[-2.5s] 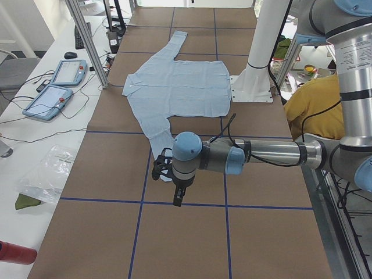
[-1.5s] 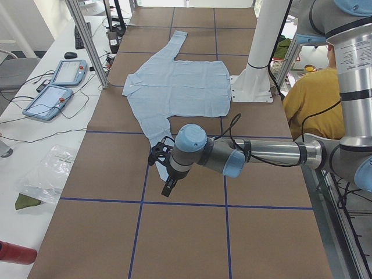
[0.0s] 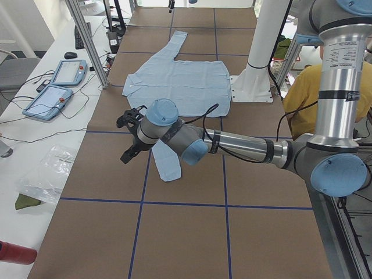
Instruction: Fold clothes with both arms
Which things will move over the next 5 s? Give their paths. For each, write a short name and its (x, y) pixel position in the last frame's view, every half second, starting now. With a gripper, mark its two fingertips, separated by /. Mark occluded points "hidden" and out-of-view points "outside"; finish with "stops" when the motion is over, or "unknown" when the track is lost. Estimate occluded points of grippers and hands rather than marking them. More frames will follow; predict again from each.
robot's right gripper: (170, 12)/(170, 7) (171, 24)/(171, 19) (174, 30)/(173, 25) (177, 32)/(176, 28) (176, 32)/(175, 29) (176, 32)/(175, 30) (176, 33)/(176, 31) (175, 32)/(175, 32) (169, 27)/(169, 27) (159, 27)/(159, 27) (153, 38)/(153, 38)

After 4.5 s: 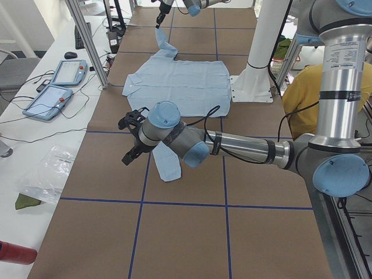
robot's left gripper: (128, 162)/(144, 148) (128, 162)/(144, 148) (128, 162)/(144, 149) (128, 164)/(144, 150) (128, 164)/(144, 150) (128, 164)/(144, 150) (136, 159)/(152, 147) (151, 168)/(163, 155) (163, 175)/(172, 160) (171, 177)/(176, 163) (176, 178)/(181, 166)
robot's right gripper: (158, 28)/(158, 28) (153, 39)/(153, 39) (150, 53)/(150, 53) (153, 66)/(153, 66) (151, 75)/(152, 74) (145, 75)/(151, 69) (145, 56)/(150, 49) (156, 27)/(157, 22) (167, 14)/(166, 10) stops

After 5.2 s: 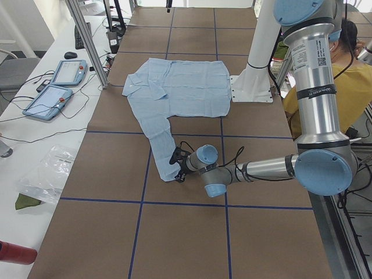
light blue shirt: (174, 98) (174, 98) (174, 98) (174, 98) (174, 97) (174, 95) (175, 93) (175, 91) stops
robot's left gripper: (176, 178)/(181, 166) (176, 178)/(181, 167) (177, 179)/(182, 169) (179, 177)/(181, 171) (179, 172)/(179, 172) (173, 157)/(173, 157) (160, 124)/(160, 124) (157, 88)/(157, 88) (163, 65)/(163, 65) (166, 61)/(166, 61) (173, 67)/(175, 63)

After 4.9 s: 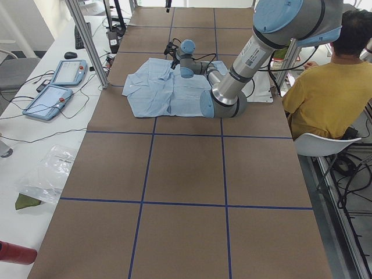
robot's left gripper: (172, 66)/(174, 64) (175, 69)/(180, 60) (177, 76)/(183, 66) (183, 87)/(190, 77) (195, 103)/(200, 92) (212, 114)/(214, 103) (220, 117)/(220, 107) (221, 117)/(221, 111) (221, 116)/(221, 113) (222, 114)/(222, 114) (221, 113)/(221, 113)
robot's right gripper: (168, 13)/(167, 9) (167, 13)/(166, 9) (170, 16)/(170, 12) (184, 33)/(185, 29) (201, 50)/(202, 45) (207, 53)/(208, 48) (208, 54)/(209, 49) (209, 54)/(209, 49) (209, 55)/(210, 49) (211, 55)/(212, 50) (215, 57)/(216, 52)

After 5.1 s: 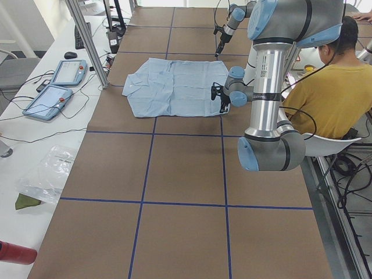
light blue shirt: (177, 88) (177, 88) (177, 88) (177, 88) (177, 86) (177, 85) (184, 83) (189, 83) (184, 86) (180, 87) (176, 88)
robot's left gripper: (221, 113)/(221, 113) (220, 111)/(220, 111) (220, 111)/(220, 111) (220, 111)/(220, 111) (220, 111)/(220, 111) (221, 103)/(221, 103) (235, 85)/(235, 85) (235, 81)/(235, 81) (208, 83)/(208, 83) (183, 79)/(183, 79) (167, 91)/(167, 91)
robot's right gripper: (215, 57)/(216, 53) (217, 60)/(218, 56) (218, 63)/(219, 60) (218, 64)/(219, 62) (220, 64)/(220, 63) (222, 58)/(222, 58) (232, 39)/(232, 39) (228, 36)/(228, 36) (210, 40)/(210, 40) (189, 38)/(189, 38) (172, 49)/(172, 49)

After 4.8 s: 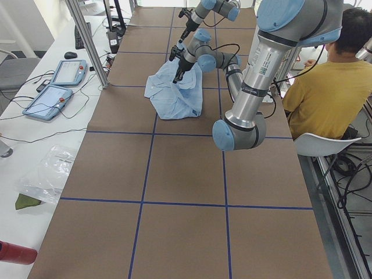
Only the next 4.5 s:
robot's left gripper: (173, 85)/(173, 85) (160, 96)/(160, 96) (154, 100)/(154, 100) (152, 107)/(152, 106) (156, 106)/(160, 99) (175, 108)/(180, 97) (189, 111)/(193, 100) (191, 115)/(193, 106) (193, 116)/(195, 108) (195, 110)/(195, 110)
robot's right gripper: (178, 44)/(178, 44) (165, 53)/(165, 53) (163, 53)/(163, 53) (163, 55)/(163, 55) (163, 57)/(167, 51) stops

